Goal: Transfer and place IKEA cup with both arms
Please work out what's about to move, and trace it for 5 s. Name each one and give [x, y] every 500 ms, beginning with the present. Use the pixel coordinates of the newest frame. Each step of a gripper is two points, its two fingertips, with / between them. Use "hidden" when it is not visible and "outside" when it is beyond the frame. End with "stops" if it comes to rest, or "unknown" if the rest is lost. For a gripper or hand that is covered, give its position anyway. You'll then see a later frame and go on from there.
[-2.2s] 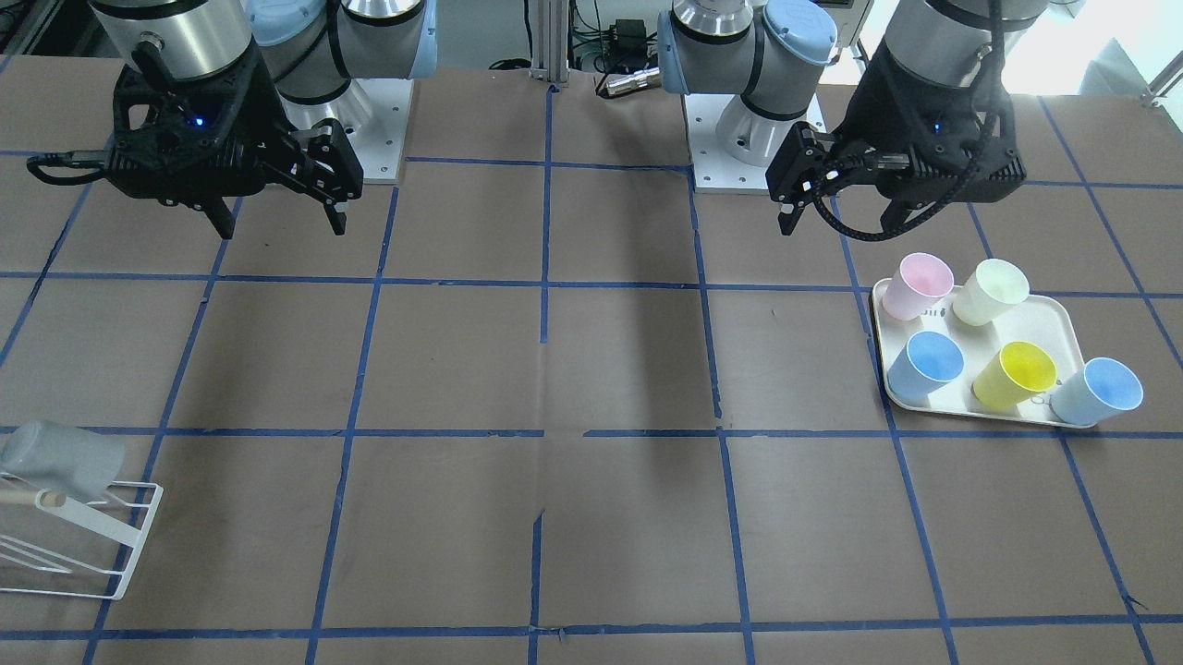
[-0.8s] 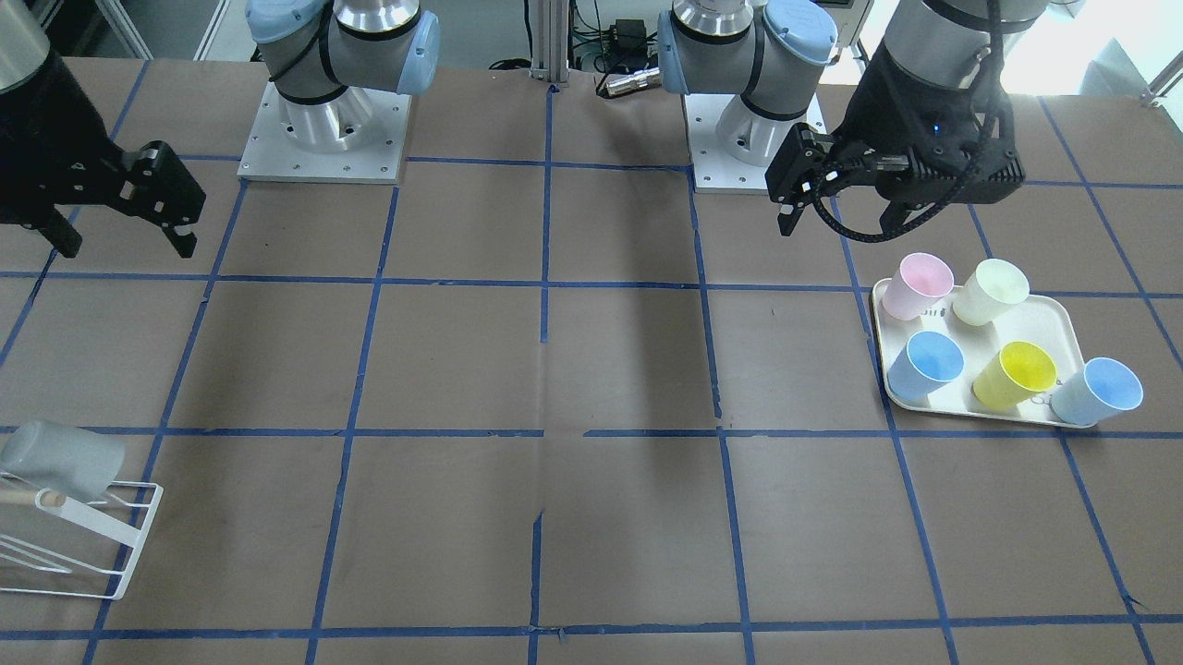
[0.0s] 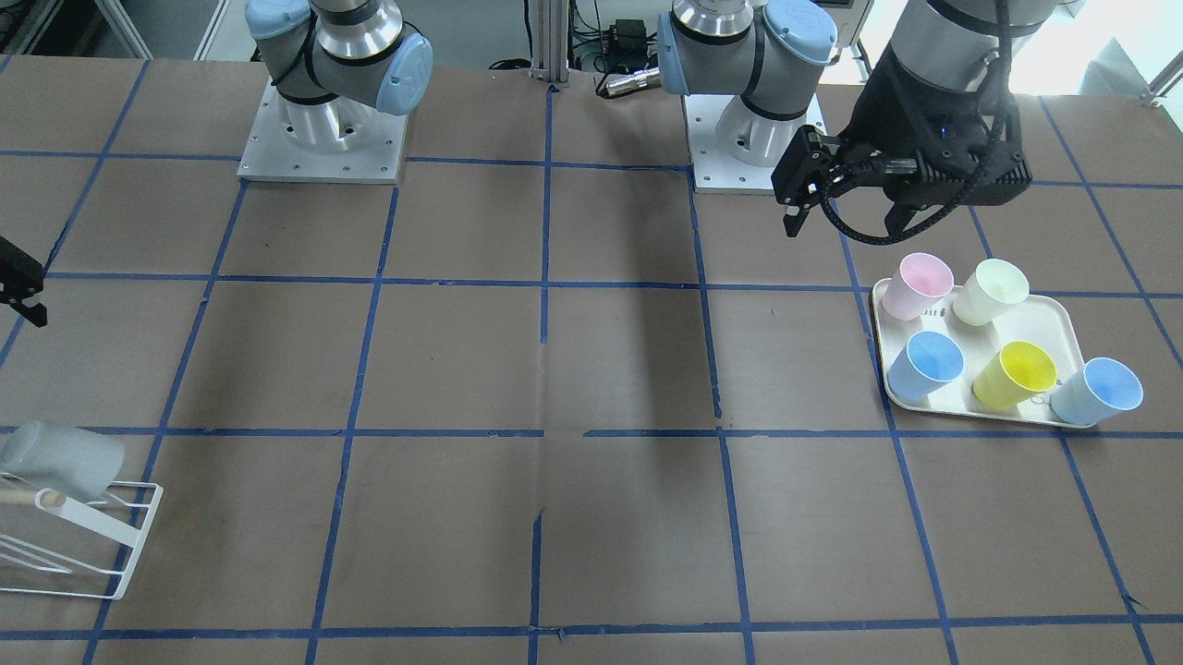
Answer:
pale grey plastic cup: [61, 458] [61, 458] [61, 458] [61, 458] [61, 458] [61, 458] [48, 445] [36, 432] [53, 397] [99, 340] [215, 274]
robot's left gripper: [885, 232]/[792, 231] [888, 231]/[796, 232] [890, 231]/[798, 232] [891, 230]/[798, 231] [891, 230]/[799, 231] [891, 230]/[798, 230] [890, 230]/[798, 230] [889, 230]/[797, 230] [889, 230]/[797, 231] [890, 230]/[798, 230] [877, 216]/[802, 206]
robot's right gripper: [32, 316]/outside [48, 372]/outside [55, 409]/outside [65, 426]/outside [75, 431]/outside [76, 437]/outside [68, 442]/[6, 471] [46, 423]/outside [50, 364]/outside [132, 294]/[77, 333] [236, 237]/[206, 285]

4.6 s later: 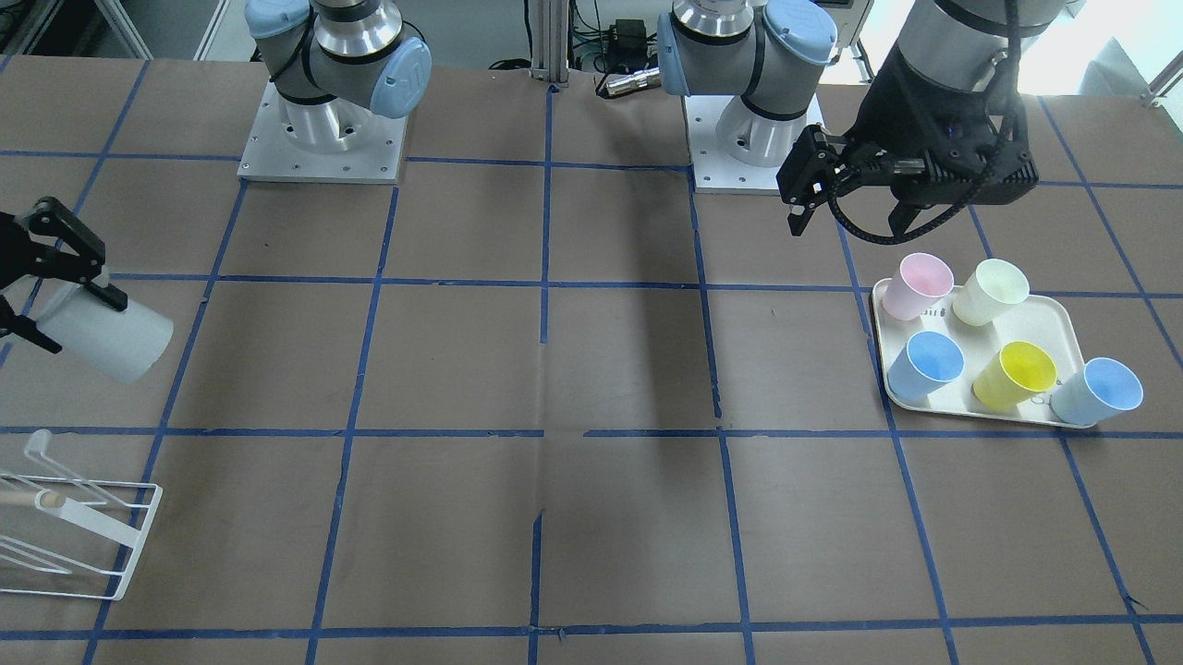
pale grey plastic cup: [107, 331] [236, 263] [330, 215] [402, 180] [473, 145] [510, 132] [518, 135] [523, 135] [528, 135] stops
robot's left gripper: [890, 229]/[799, 228] [872, 211]/[805, 199] [790, 208]/[770, 193] [671, 211]/[660, 194] [597, 187]/[581, 160] [581, 176]/[567, 143] [572, 179]/[563, 139] [553, 179]/[546, 140] [545, 169]/[539, 142] [544, 161]/[542, 150] [544, 152]/[543, 149]
robot's right gripper: [151, 282]/[101, 323] [249, 229]/[224, 278] [314, 168]/[308, 216] [390, 124]/[393, 171] [466, 106]/[468, 155] [494, 104]/[495, 153] [499, 117]/[499, 163] [510, 115]/[509, 160] [511, 115]/[510, 160] [511, 116]/[509, 161] [498, 112]/[498, 172]

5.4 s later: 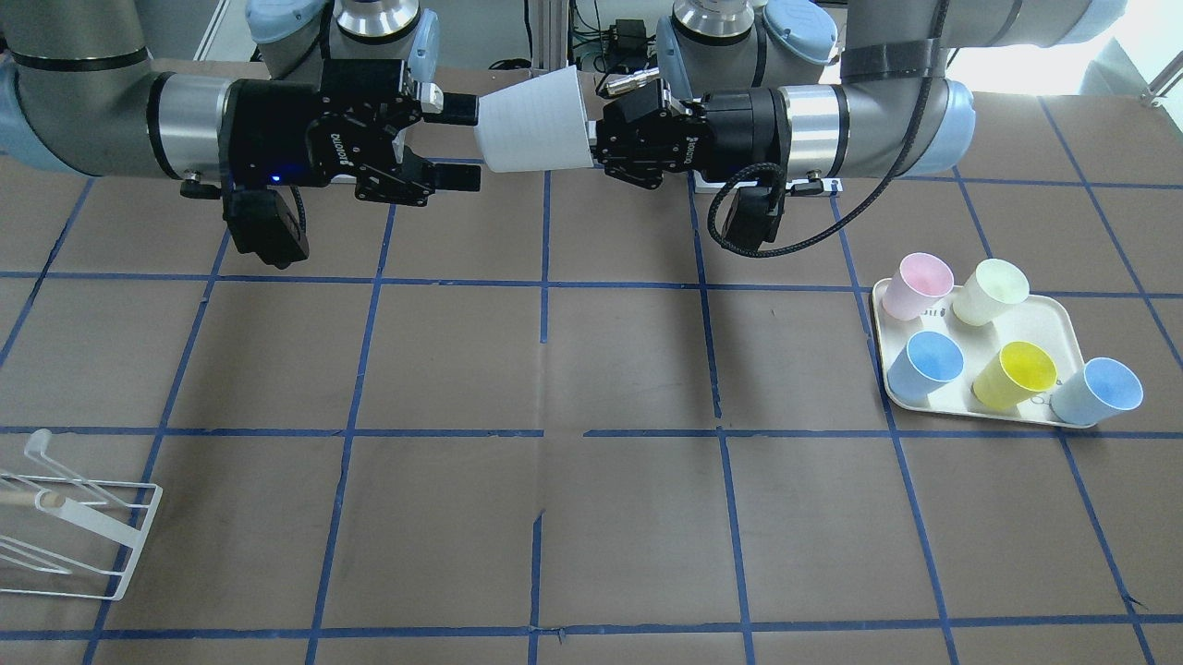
pale grey plastic cup: [536, 122] [650, 174] [816, 214] [1015, 246] [1059, 256] [1093, 265] [1107, 276] [1094, 289] [1085, 293] [1077, 295] [1069, 298]
robot's left gripper: [547, 146]/[546, 144] [638, 181]/[638, 178] [826, 243]/[824, 242] [1039, 253]/[1037, 252] [1125, 254]/[1122, 253] [1142, 265]/[1139, 264] [1140, 290]/[1138, 289] [1119, 304]/[1117, 302] [1105, 304]/[1103, 302] [1102, 307]/[1100, 306] [1094, 310]/[1092, 308]
robot's right gripper: [472, 113]/[475, 174] [423, 121]/[433, 182] [429, 111]/[428, 168] [424, 126]/[410, 178] [389, 193]/[346, 226] [352, 257]/[282, 268] [337, 264]/[248, 263] [323, 234]/[223, 233] [319, 238]/[216, 235] [328, 230]/[227, 228] [347, 227]/[249, 228]

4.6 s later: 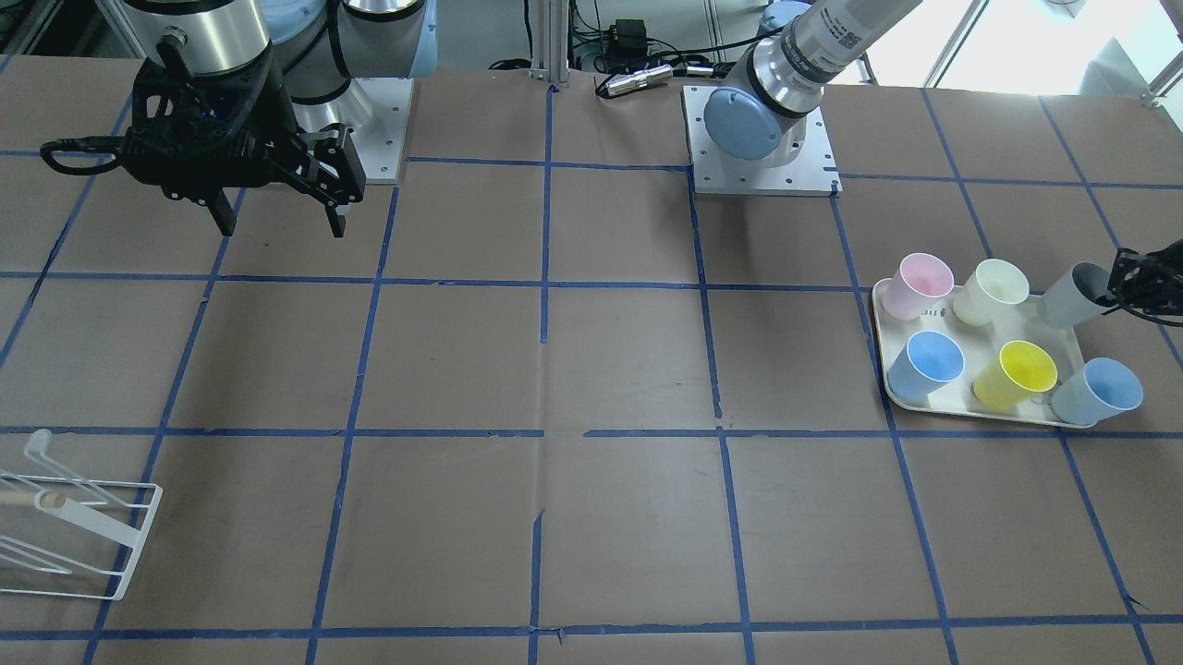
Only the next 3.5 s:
robot's left gripper: [1101, 308]/[1099, 307] [1092, 310]/[1090, 309] [1096, 319]/[1075, 305] [1131, 315]/[1092, 292] [1149, 303]/[1092, 278] [1034, 279]/[951, 258] [870, 247]/[782, 241] [847, 228]/[760, 231]

